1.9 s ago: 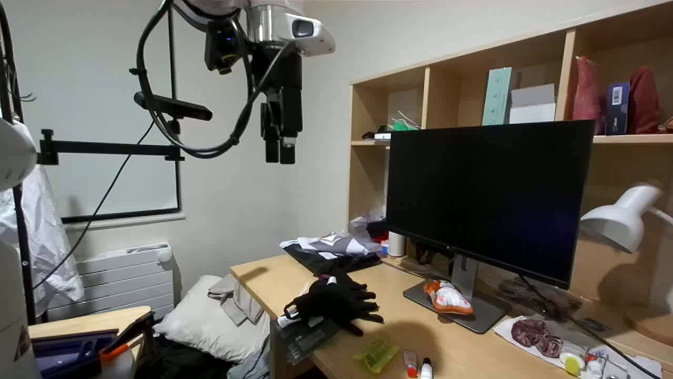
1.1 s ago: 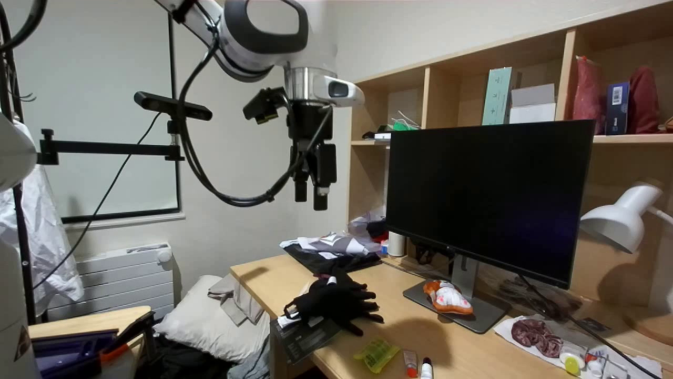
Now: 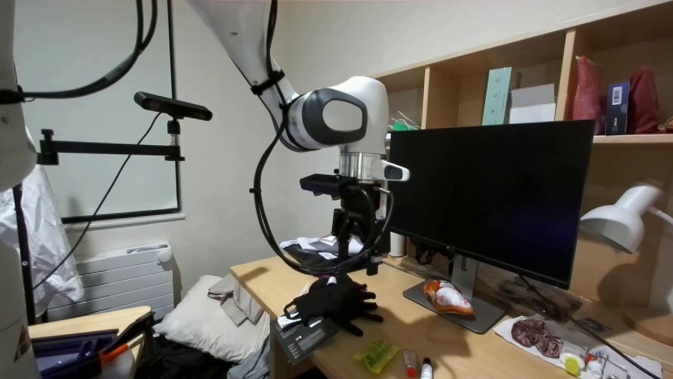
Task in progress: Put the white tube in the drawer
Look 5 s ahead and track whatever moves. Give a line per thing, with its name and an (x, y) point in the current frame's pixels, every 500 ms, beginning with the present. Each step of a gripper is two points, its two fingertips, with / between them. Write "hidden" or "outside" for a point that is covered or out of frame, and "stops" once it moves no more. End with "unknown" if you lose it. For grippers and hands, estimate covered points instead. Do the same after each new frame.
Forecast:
gripper: (371, 274)/(344, 260) (376, 273)/(354, 257) (409, 302)/(391, 279) (419, 352)/(404, 324) outside/(426, 353) outside/(432, 372) outside/(433, 376) outside/(427, 376) outside outside outside

